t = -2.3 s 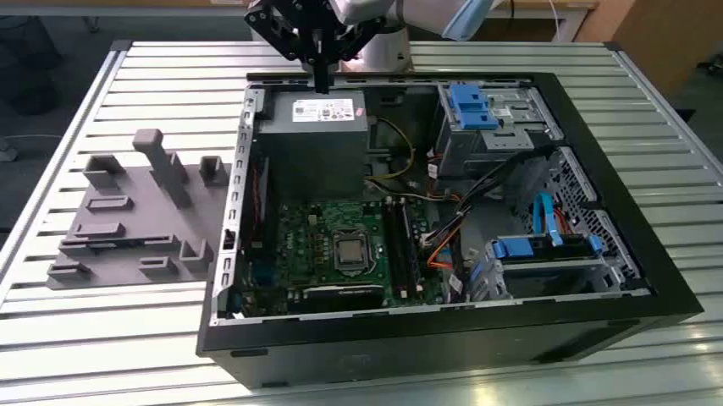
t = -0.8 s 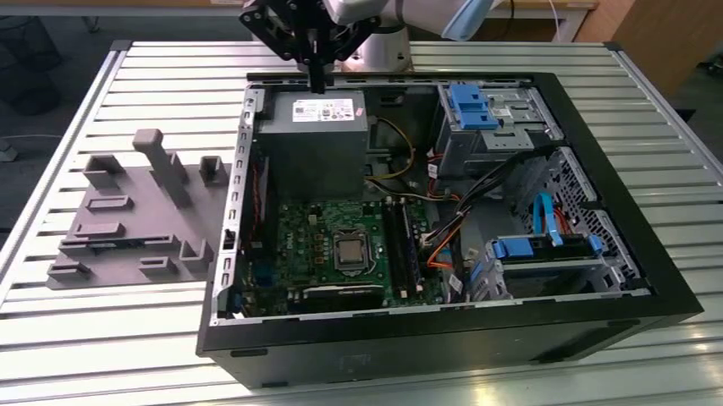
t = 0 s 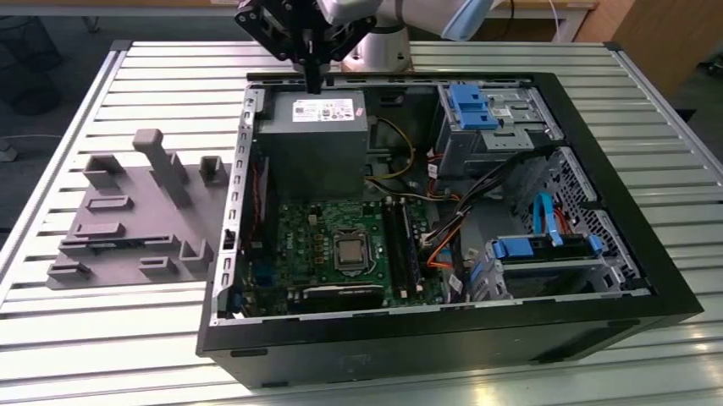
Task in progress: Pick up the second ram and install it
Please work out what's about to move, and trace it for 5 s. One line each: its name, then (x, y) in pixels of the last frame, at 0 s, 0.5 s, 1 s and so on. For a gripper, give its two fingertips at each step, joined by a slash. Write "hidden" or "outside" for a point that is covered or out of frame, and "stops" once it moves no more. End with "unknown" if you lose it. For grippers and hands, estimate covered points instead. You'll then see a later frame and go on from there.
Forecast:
black robot gripper: (311, 92)/(317, 92) (308, 93)/(315, 93) (306, 93)/(313, 93) (303, 94)/(310, 94) (300, 94)/(307, 94) (297, 94)/(304, 94) (295, 94)/(302, 94) (293, 94)/(299, 94) (290, 95)/(297, 95) stops

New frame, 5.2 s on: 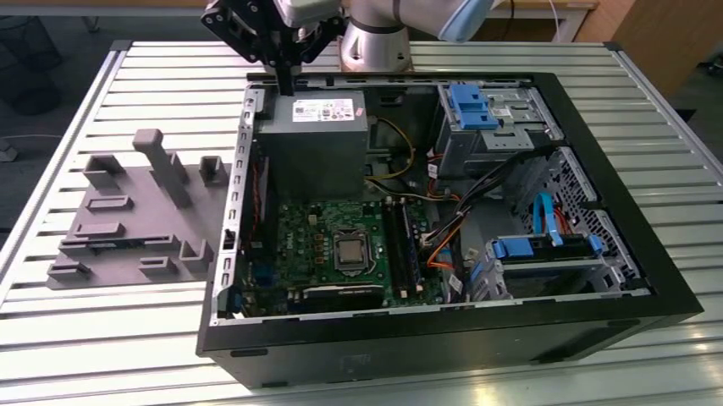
black robot gripper: (284, 95)/(290, 95) (278, 95)/(285, 95) (273, 96)/(280, 96) (267, 96)/(273, 96) (259, 96)/(266, 96) (252, 96)/(258, 96) (244, 96)/(250, 96) (236, 96)/(243, 97) (230, 96)/(237, 97) (224, 97)/(230, 97) (218, 97)/(225, 98)

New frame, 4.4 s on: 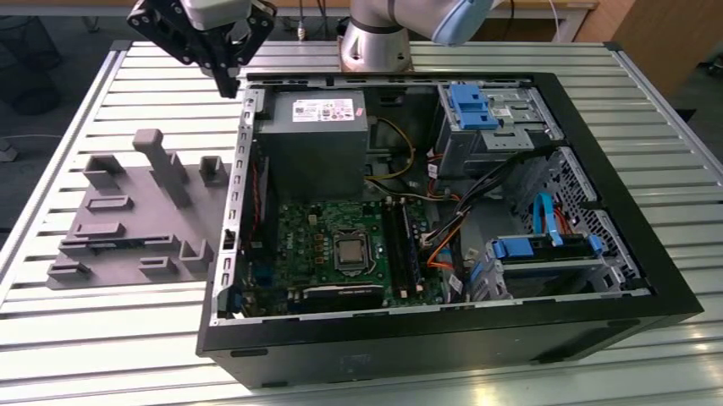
black robot gripper: (225, 97)/(232, 97) (219, 97)/(226, 98) (213, 97)/(220, 98) (204, 98)/(211, 98) (195, 99)/(201, 99) (187, 99)/(193, 99) (179, 99)/(185, 99) (168, 100)/(175, 100) (160, 101)/(168, 103) (150, 106)/(158, 107) (138, 113)/(146, 114)

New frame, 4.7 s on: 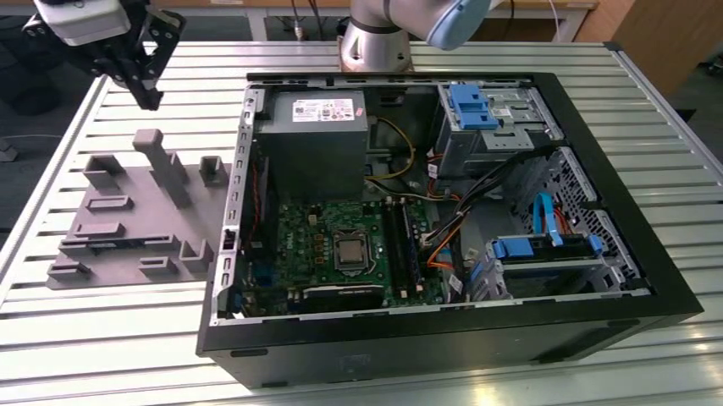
black robot gripper: (146, 108)/(154, 109) (132, 116)/(140, 117) (122, 123)/(129, 125) (114, 130)/(122, 131) (105, 135)/(113, 136) (89, 140)/(97, 141) (79, 144)/(87, 144) (67, 145)/(75, 145) (54, 147)/(62, 147) (48, 147)/(56, 147) (42, 147)/(50, 148)

